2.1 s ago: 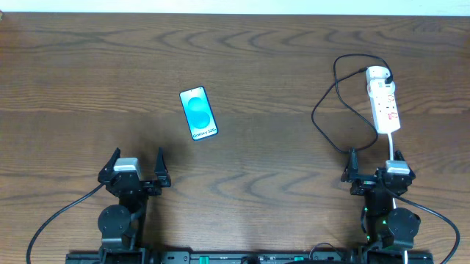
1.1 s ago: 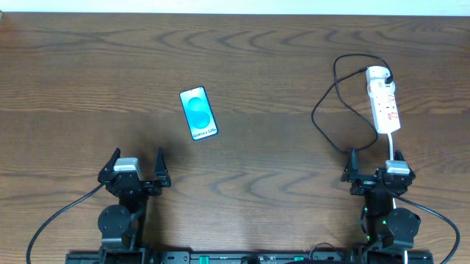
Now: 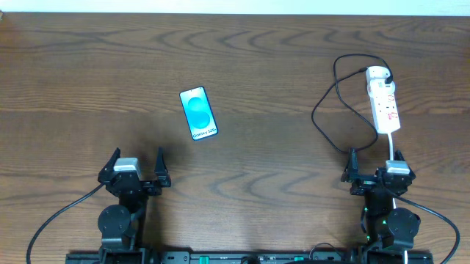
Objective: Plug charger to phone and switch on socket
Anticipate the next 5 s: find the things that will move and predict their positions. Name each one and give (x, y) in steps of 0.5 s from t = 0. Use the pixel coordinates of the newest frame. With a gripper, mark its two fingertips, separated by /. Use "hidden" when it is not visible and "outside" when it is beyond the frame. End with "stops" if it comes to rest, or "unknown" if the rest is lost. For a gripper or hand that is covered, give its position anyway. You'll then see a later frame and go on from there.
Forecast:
robot's left gripper: (120, 149)/(159, 149) (120, 149)/(159, 149) (116, 145)/(157, 145) (82, 147)/(135, 148) (74, 113)/(130, 114) (129, 41)/(172, 45) (152, 63)/(191, 68) (167, 88)/(201, 78) (174, 104)/(205, 94) (187, 112)/(217, 104) (187, 113)/(213, 105)

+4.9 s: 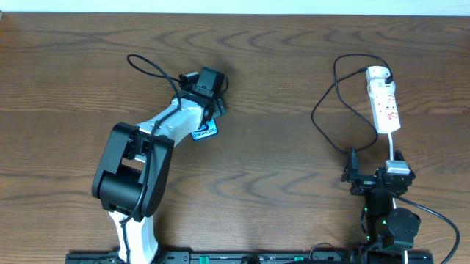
blue-screen smartphone: (198, 113) (198, 113) (205, 102) (241, 120) (242, 108) (241, 99) stops
robot's left gripper: (186, 113)/(214, 105) (189, 113)/(211, 106) (196, 100)/(219, 92) (237, 120)/(260, 114) (239, 117)/(254, 99) (238, 107)/(246, 82) stops
robot's right gripper: (352, 149)/(394, 151) (352, 149)/(394, 151) (352, 149)/(394, 151) (352, 149)/(394, 151) (352, 149)/(394, 151) (352, 149)/(394, 151) (349, 145)/(365, 151) (334, 97)/(360, 101) (246, 100)/(276, 98) (238, 102)/(256, 104) (245, 104)/(245, 104)

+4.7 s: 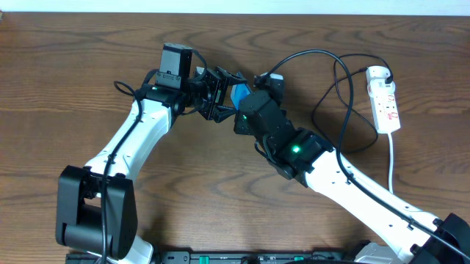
blue-screen smartphone: (242, 98) (244, 98) (247, 98) (250, 103) (253, 107) (254, 109) (253, 109) (252, 107) (242, 103) (225, 101) (217, 103)
robot's left gripper: (239, 106)/(247, 82) (239, 106)/(247, 82) (220, 99)/(226, 69) (193, 125)/(202, 95) (219, 120)/(234, 93) (237, 110)/(247, 91) (247, 107)/(252, 96) (251, 105)/(253, 100) (250, 102)/(250, 101) (217, 97)/(218, 96) (216, 97)/(217, 96)
robot's right gripper: (242, 102)/(250, 103) (245, 104)/(245, 104) (260, 105)/(260, 105) (279, 99)/(279, 99) (272, 114)/(272, 114) (267, 116)/(267, 116) (263, 117)/(263, 117) (261, 116)/(261, 116) (261, 115)/(258, 125) (271, 112)/(293, 120) (295, 57)/(334, 68)

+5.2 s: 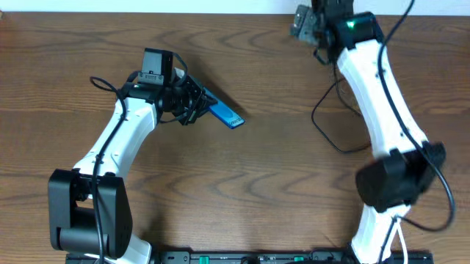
blue-screen smartphone: (217, 105) (217, 105) (217, 106) (217, 106) (217, 106) (217, 106) (217, 106) (217, 101) (217, 93) (217, 85) (225, 74)
black charger cable: (347, 100) (347, 100) (347, 100) (347, 100) (347, 100) (345, 101) (336, 110) (332, 116) (336, 117) (339, 117) (335, 127)
robot's left gripper: (216, 100)/(217, 99) (216, 102)/(216, 101) (216, 102)/(216, 101) (216, 102)/(216, 101) (216, 102)/(216, 101) (215, 102)/(215, 101) (215, 102)/(215, 101) (201, 105)/(202, 104) (201, 108)/(201, 107) (204, 91)/(204, 90) (225, 76)/(225, 75)
robot's right gripper: (303, 26)/(341, 38) (322, 60)/(349, 69) (303, 78)/(334, 83) (300, 85)/(328, 93) (312, 85)/(334, 95) (315, 86)/(320, 89) (277, 134)/(279, 133) (262, 129)/(283, 122) (266, 109)/(273, 109) (282, 113)/(282, 113) (292, 140)/(292, 140)

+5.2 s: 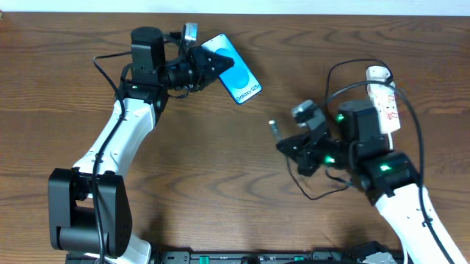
blue-screen smartphone: (231, 69) (244, 78) (245, 79) (245, 80) (245, 80) (245, 80) (246, 80) (246, 81) (247, 83) stops
robot's left gripper: (234, 62)/(234, 62) (248, 74)/(248, 74) (249, 75)/(249, 74) (249, 75)/(249, 74) (249, 75)/(249, 74) (249, 75)/(249, 74) (250, 75)/(250, 75) (250, 76)/(250, 75) (250, 78)/(251, 78) (254, 81)/(255, 80) (254, 81)/(254, 81)
robot's right gripper: (278, 145)/(278, 145) (261, 142)/(261, 142) (268, 144)/(268, 144) (267, 143)/(267, 143) (264, 144)/(264, 144) (263, 143)/(263, 143) (263, 142)/(263, 142) (263, 141)/(263, 141) (263, 138)/(263, 138) stops

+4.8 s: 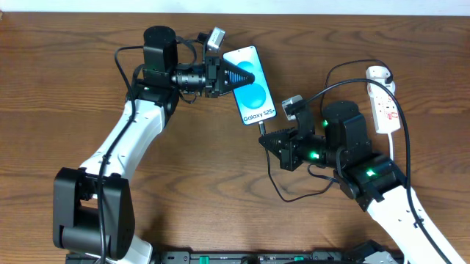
blue-screen smartphone: (250, 85) (247, 82) (243, 77) (245, 75) (245, 75) (249, 72) (276, 93) (275, 104) (268, 114) (269, 120) (275, 126)
black charger cable: (324, 135) (324, 134) (323, 132) (323, 132) (324, 132) (326, 131) (333, 140) (330, 145) (325, 149) (325, 151) (328, 153)
robot's left gripper: (254, 81)/(254, 81) (252, 80)/(253, 79) (250, 76)/(250, 76) (256, 82)/(257, 82) (254, 79)/(254, 79) (256, 77)/(256, 77) (301, 97)/(302, 96) (277, 106)/(278, 106) (274, 116)/(274, 116) (275, 123)/(276, 123) (279, 128)/(282, 129)
robot's right gripper: (261, 139)/(261, 139) (260, 134)/(260, 134) (257, 123)/(257, 123) (252, 128)/(263, 121) (257, 128)/(257, 128) (264, 136)/(279, 128) (352, 139)/(389, 135) (345, 130)/(381, 131) (342, 126)/(376, 127) (339, 117)/(371, 122) (336, 107)/(365, 114)

